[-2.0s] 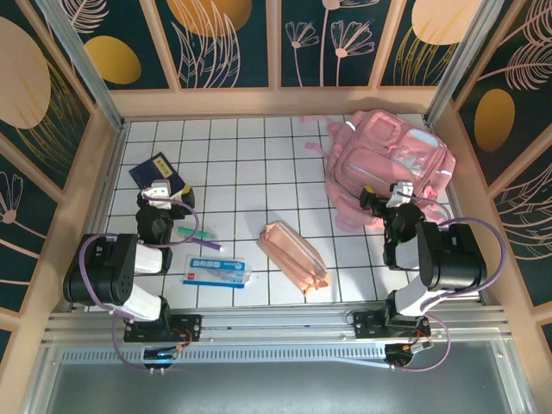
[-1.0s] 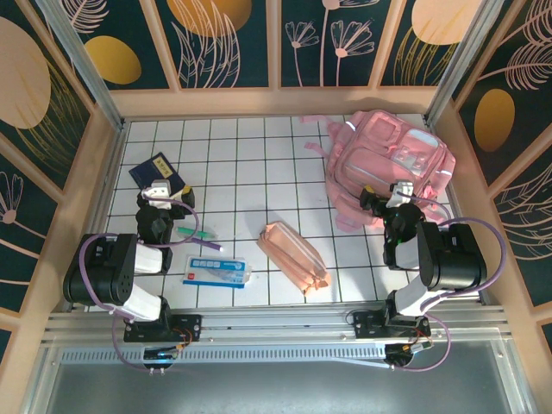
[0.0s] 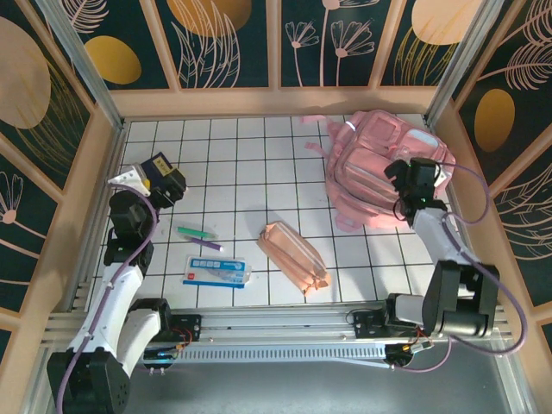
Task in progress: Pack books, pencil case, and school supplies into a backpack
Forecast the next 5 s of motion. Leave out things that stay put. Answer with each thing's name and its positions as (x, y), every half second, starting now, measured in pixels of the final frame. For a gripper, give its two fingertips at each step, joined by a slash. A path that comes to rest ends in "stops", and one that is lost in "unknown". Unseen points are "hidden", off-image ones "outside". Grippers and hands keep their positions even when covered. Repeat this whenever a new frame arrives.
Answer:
pink backpack: (388, 170) (388, 170) (383, 167) (324, 179) (292, 179) (292, 179) (291, 178) (285, 173) (280, 165) stops
robot's left gripper: (134, 182)/(160, 166) (157, 199)/(183, 187) (157, 213)/(183, 200) (177, 224)/(194, 208) (183, 216)/(201, 201) (236, 182)/(265, 179) (284, 187)/(309, 205) (271, 194)/(285, 214) (265, 202)/(265, 203) (254, 193)/(255, 194) (258, 191)/(259, 192)
robot's right gripper: (397, 168)/(416, 190) (336, 176)/(361, 181) (329, 177)/(329, 177) (265, 197)/(265, 196) (235, 195)/(239, 187) (345, 183)/(360, 191) (331, 205)/(335, 209) (319, 197)/(319, 197) (320, 188)/(327, 192) (322, 189)/(337, 189) (315, 190)/(323, 189)

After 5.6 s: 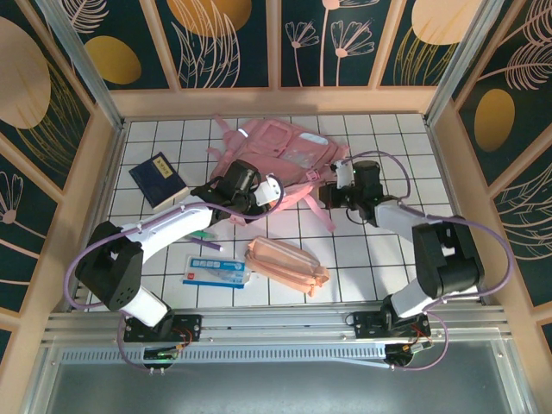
pink backpack: (279, 166) (280, 169) (282, 171) (283, 171) (285, 170) (287, 170) (296, 175) (299, 176) stops
robot's left gripper: (258, 191)/(259, 193) (266, 196)/(266, 197) (245, 166)/(270, 186) (197, 202)/(226, 193) (203, 195)/(226, 182) (225, 185)/(225, 185) (243, 184)/(244, 184) (243, 181)/(243, 181) (248, 186)/(248, 186) (252, 187)/(252, 187) (254, 187)/(254, 187)
robot's right gripper: (318, 189)/(318, 189) (295, 202)/(296, 202) (306, 202)/(306, 202) (308, 200)/(308, 200) (310, 200)/(311, 200) (312, 201)/(312, 201) (299, 218)/(299, 217) (300, 214)/(300, 214) (319, 199)/(319, 199) (334, 188)/(346, 192) (326, 198)/(334, 201)

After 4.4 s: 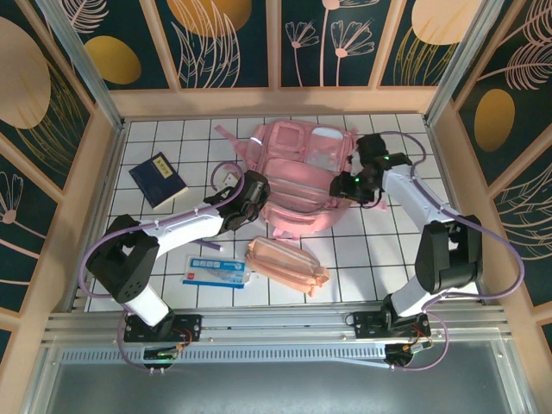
pink backpack: (301, 176) (302, 176) (303, 177) (303, 177) (303, 177) (303, 176) (304, 176) (312, 169) (320, 166) (326, 167) (331, 169)
robot's left gripper: (251, 187)/(251, 186) (254, 187)/(254, 187) (254, 188)/(254, 188) (253, 190)/(253, 190) (253, 190)/(253, 190) (253, 190)/(253, 190) (255, 190)/(255, 190) (271, 187)/(271, 187) (277, 195)/(284, 177) (260, 180)/(277, 165) (275, 174)/(275, 174)
robot's right gripper: (332, 193)/(345, 196) (327, 198)/(335, 201) (323, 203)/(327, 204) (324, 203)/(326, 204) (323, 203)/(325, 204) (322, 203)/(322, 203) (312, 208)/(313, 208) (310, 189)/(310, 189) (326, 183)/(326, 183) (333, 181)/(333, 181) (336, 182)/(337, 182)

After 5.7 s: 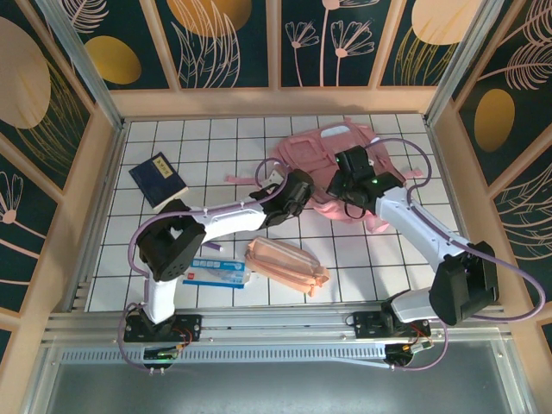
pink backpack: (338, 172) (337, 174) (335, 177) (335, 177) (337, 177) (337, 178) (336, 181) (337, 186) (339, 191) stops
robot's left gripper: (298, 181)/(298, 181) (289, 184)/(289, 184) (292, 180)/(292, 180) (251, 188)/(260, 170) (275, 173)/(284, 162) (277, 171)/(277, 171) (278, 177)/(278, 177) (282, 177)/(282, 177) (281, 188)/(286, 176) (299, 191)/(317, 189) (309, 222)/(327, 224)
robot's right gripper: (339, 185)/(339, 186) (342, 192)/(342, 192) (322, 200)/(322, 200) (329, 189)/(329, 189) (336, 192)/(336, 192) (333, 195)/(333, 195) (329, 193)/(330, 193) (324, 209)/(324, 209) (329, 193)/(340, 197) (364, 212)/(381, 225) (345, 228)/(356, 243)

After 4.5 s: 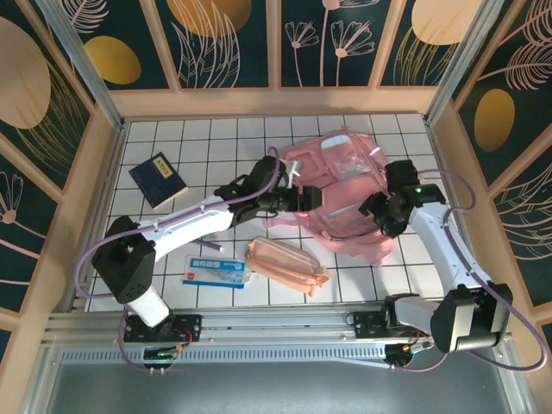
pink backpack: (339, 192) (339, 192) (339, 192) (339, 192) (339, 192) (339, 192) (339, 190) (336, 187) (332, 186) (328, 186) (326, 185)
robot's left gripper: (297, 190)/(316, 188) (309, 223)/(327, 224) (315, 224)/(330, 224) (317, 228)/(329, 228) (327, 225)/(328, 225) (328, 224)/(328, 224) (319, 220)/(319, 220) (273, 189)/(274, 189) (255, 175)/(261, 174) (300, 173)/(315, 179) (313, 189)/(328, 203)
robot's right gripper: (365, 211)/(382, 224) (345, 228)/(356, 243) (348, 234)/(350, 238) (350, 236)/(350, 236) (351, 235)/(351, 235) (341, 227)/(354, 247) (347, 238)/(348, 238) (356, 229)/(356, 229) (364, 210)/(372, 226) (369, 209)/(376, 215) (378, 202)/(392, 214)

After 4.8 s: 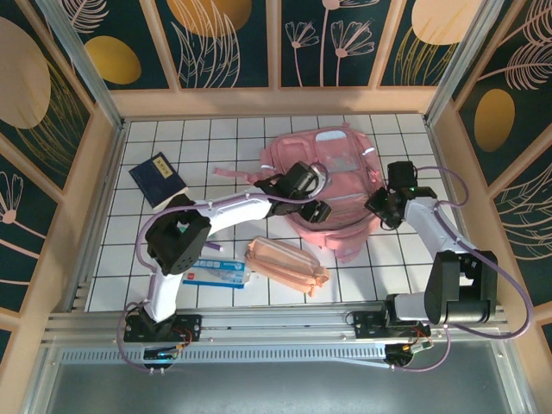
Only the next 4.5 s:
pink backpack: (326, 185) (325, 185) (319, 181) (315, 179) stops
robot's left gripper: (305, 191)/(321, 201) (312, 183)/(330, 205) (314, 189)/(315, 189) (307, 164)/(307, 164) (306, 157)/(306, 157) (305, 158)/(306, 158) (305, 158)/(305, 158) (305, 158)/(305, 158) (302, 158)/(302, 159) (302, 154)/(302, 154)
robot's right gripper: (372, 205)/(384, 214) (379, 200)/(395, 213) (375, 201)/(389, 213) (360, 197)/(374, 206) (352, 196)/(365, 205) (354, 186)/(359, 198) (340, 177)/(345, 191) (338, 175)/(343, 190) (337, 189)/(340, 197) (346, 225)/(350, 231)

